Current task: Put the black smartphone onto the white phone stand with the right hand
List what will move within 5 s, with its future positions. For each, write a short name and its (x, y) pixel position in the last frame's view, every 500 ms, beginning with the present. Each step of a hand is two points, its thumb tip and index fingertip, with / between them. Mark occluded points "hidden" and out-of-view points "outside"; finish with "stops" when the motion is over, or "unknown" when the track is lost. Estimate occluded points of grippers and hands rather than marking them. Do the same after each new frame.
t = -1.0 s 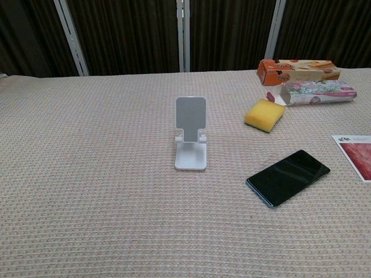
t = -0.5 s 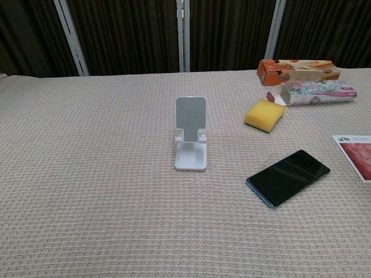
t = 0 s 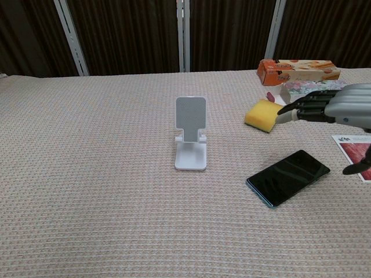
black smartphone: (288, 178) (288, 178) (290, 173) (292, 155) (274, 97) (210, 53) (189, 66) (193, 86) (194, 96) (192, 99) (190, 100)
right hand: (344, 172)/(278, 113) (318, 197)/(262, 142) (309, 194)/(263, 143) (304, 174)/(269, 127) (286, 111)/(250, 56) (236, 51)/(173, 15) (215, 68)/(143, 50) (217, 89)/(146, 78) (217, 99)/(147, 89) (220, 103)/(141, 96) (223, 100)/(143, 94)

